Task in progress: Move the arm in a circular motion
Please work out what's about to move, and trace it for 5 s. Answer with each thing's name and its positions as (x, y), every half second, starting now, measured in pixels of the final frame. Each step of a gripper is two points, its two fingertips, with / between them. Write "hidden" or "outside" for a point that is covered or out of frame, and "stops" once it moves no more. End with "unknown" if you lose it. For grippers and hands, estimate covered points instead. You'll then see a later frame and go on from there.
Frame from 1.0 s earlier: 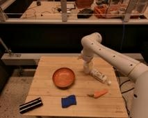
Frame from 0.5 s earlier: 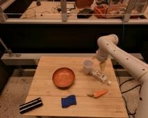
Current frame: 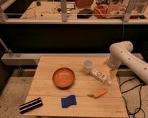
robot's right gripper: (112, 77)/(103, 64) (113, 88)/(104, 73) (105, 94)/(93, 79) (89, 93)/(75, 80) (83, 84)/(68, 74) (83, 73)/(71, 64) (92, 71)/(82, 59) (101, 73)/(92, 61) (105, 86)/(95, 71) (99, 94)/(87, 79) (82, 89)/(68, 77)

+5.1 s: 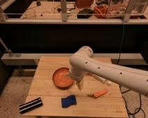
robot's right gripper: (80, 88)/(65, 76) (78, 75)/(65, 64) (86, 68)/(74, 57) (100, 69)/(90, 57) (107, 77)/(97, 64) (111, 91)/(99, 75) (98, 93)/(85, 78) (82, 88)/(66, 78) (75, 76)/(60, 68) (84, 68)/(72, 59) (95, 68)/(85, 57)

